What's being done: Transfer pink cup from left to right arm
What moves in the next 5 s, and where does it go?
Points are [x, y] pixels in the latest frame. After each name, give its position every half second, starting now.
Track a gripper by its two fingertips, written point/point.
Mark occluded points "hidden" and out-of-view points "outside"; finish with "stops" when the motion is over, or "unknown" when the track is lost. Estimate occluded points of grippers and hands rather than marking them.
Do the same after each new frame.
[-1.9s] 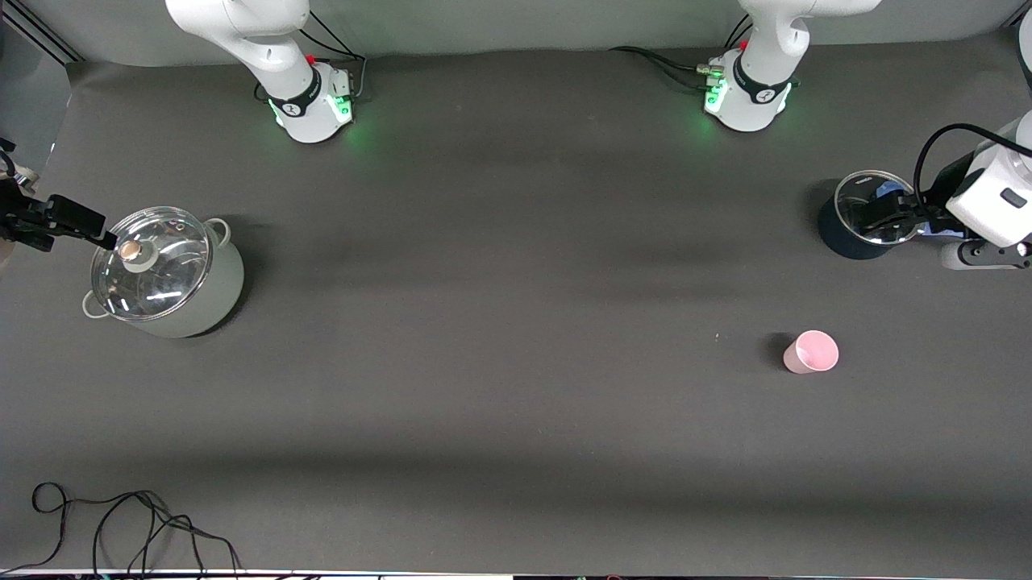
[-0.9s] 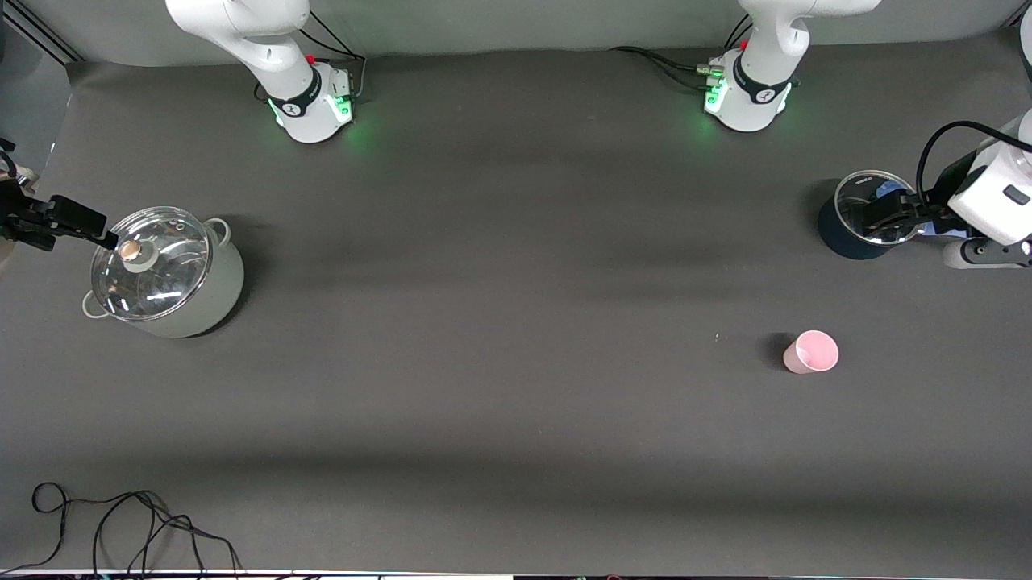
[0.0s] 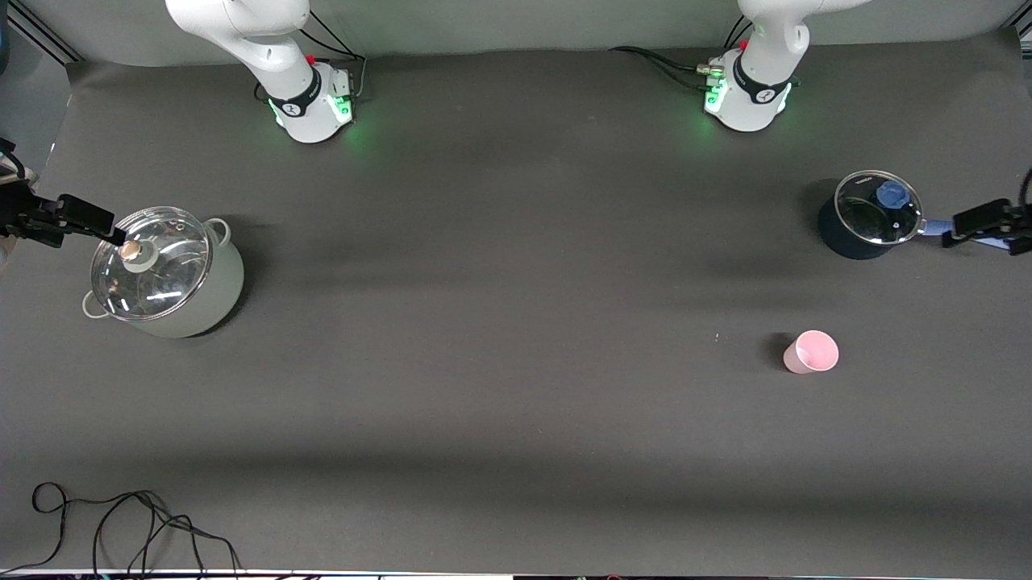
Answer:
robot's left gripper: [944, 242]/[1006, 249] [970, 261]/[1017, 280] [960, 278]/[998, 304] [947, 317]/[977, 361] [928, 324]/[954, 370] [896, 315]/[917, 360] [860, 306]/[880, 347] [835, 313]/[857, 352] [815, 326]/[836, 365] [804, 336]/[827, 375] [794, 343]/[815, 381]

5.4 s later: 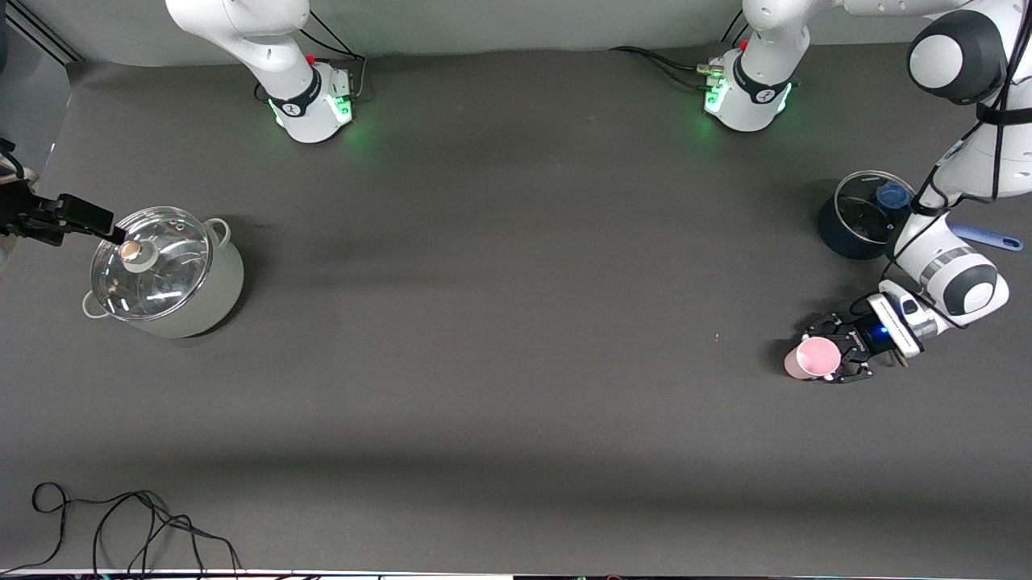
pink cup: [813, 358] [808, 375] [764, 388] [658, 342] [576, 299] [535, 264] [500, 230] [500, 230] [500, 230] [497, 227] [461, 233]
robot's left gripper: [794, 350]/[809, 378] [788, 364]/[803, 393] [742, 367]/[759, 399] [644, 319]/[663, 353] [565, 277]/[584, 311] [514, 238]/[533, 273] [499, 223]/[518, 259] stops
robot's right gripper: [64, 240]/[121, 239] [64, 240]/[121, 239] [65, 236]/[118, 241] [130, 223]/[169, 248] [267, 191]/[291, 237] [387, 187]/[411, 239] [442, 192]/[465, 244] [456, 178]/[480, 230] [469, 179]/[491, 222] [487, 209]/[489, 214] [487, 211]/[488, 213]

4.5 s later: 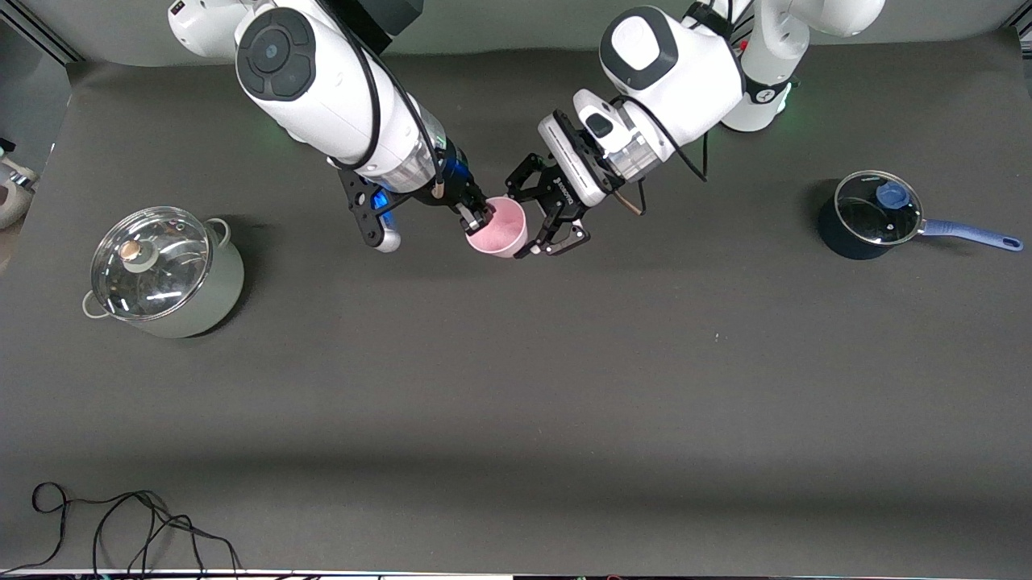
pink cup: [497, 227] [461, 233] [426, 239] [334, 240] [257, 260] [244, 289] [269, 310] [288, 322] stops
robot's left gripper: [495, 220]/[515, 255] [497, 219]/[521, 260] [505, 222]/[540, 272] [571, 243]/[597, 294] [685, 215]/[712, 256] [796, 209]/[839, 238] [855, 217]/[916, 229] [855, 233]/[919, 236] [854, 224]/[918, 226] [857, 226]/[921, 228] [851, 240]/[915, 242]
robot's right gripper: [487, 209]/[489, 214] [487, 211]/[488, 213] [449, 229]/[451, 231] [315, 228]/[317, 229] [227, 249]/[230, 249] [218, 296]/[221, 297] [250, 311]/[253, 311] [272, 321]/[274, 321] [273, 326]/[276, 327] [253, 323]/[285, 326] [193, 291]/[244, 297]

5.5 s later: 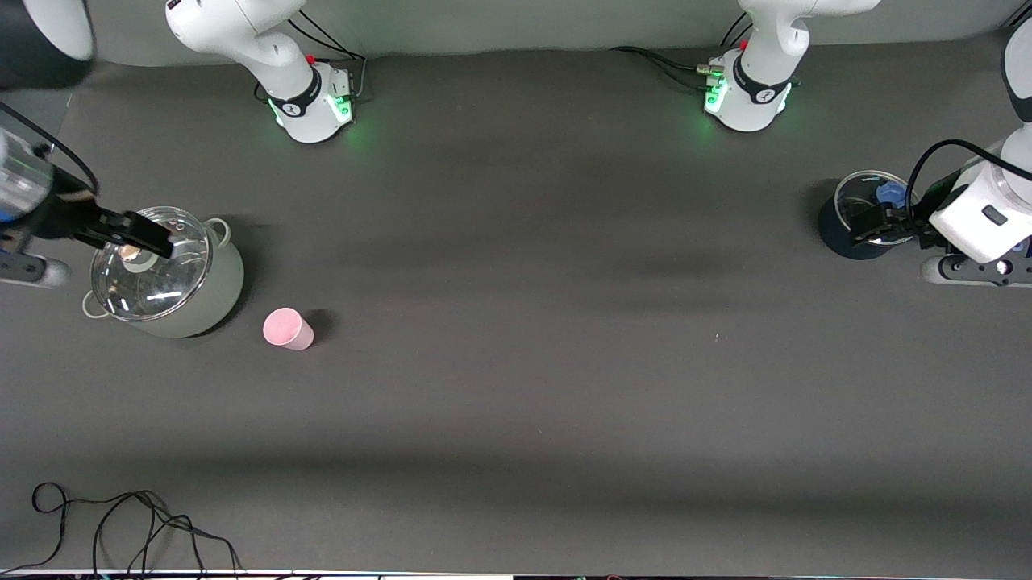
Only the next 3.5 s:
robot's right gripper: [107, 242]/[168, 252] [87, 246]/[147, 259] [91, 250]/[150, 263] [78, 250]/[135, 264] [70, 237]/[126, 250] [94, 231]/[150, 236] [91, 245]/[149, 250] [100, 258]/[158, 262]

